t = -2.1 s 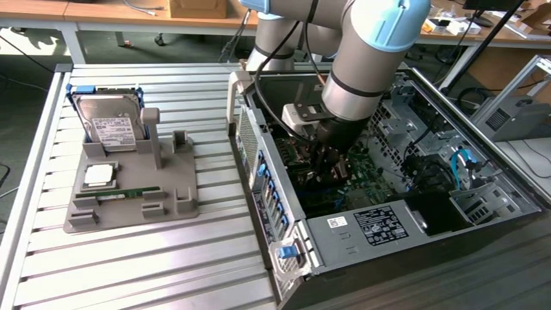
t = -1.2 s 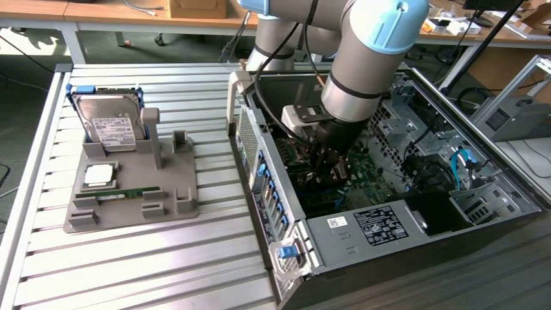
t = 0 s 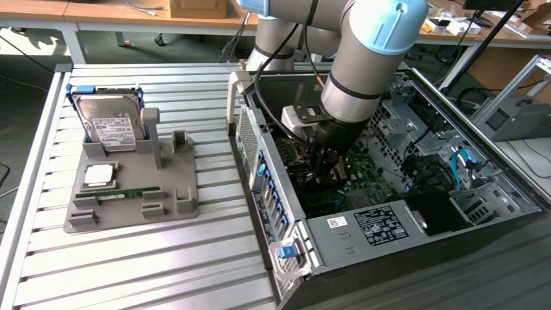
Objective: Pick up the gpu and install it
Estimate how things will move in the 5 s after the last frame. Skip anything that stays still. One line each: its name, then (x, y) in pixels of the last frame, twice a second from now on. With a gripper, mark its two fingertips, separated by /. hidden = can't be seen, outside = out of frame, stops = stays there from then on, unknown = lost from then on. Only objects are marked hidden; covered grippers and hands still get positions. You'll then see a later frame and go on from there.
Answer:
gripper: (309, 179)/(313, 186) (309, 179)/(312, 187) (309, 180)/(312, 188) (309, 180)/(312, 188) (308, 179)/(313, 189) (307, 177)/(313, 190) (309, 173)/(315, 186) (313, 168)/(317, 177) (320, 172)/(320, 172) (330, 172)/(330, 172) (343, 171)/(343, 171)

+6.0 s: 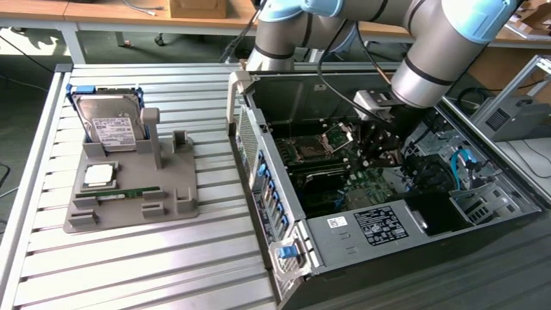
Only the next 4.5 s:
gripper: (361, 169)/(361, 169) (368, 168)/(368, 168) (368, 168)/(368, 168) (368, 168)/(368, 168) (357, 170)/(357, 170) (346, 172)/(346, 172) (345, 171)/(345, 171) (350, 166)/(350, 166) (340, 166)/(340, 166) (329, 168)/(329, 168)

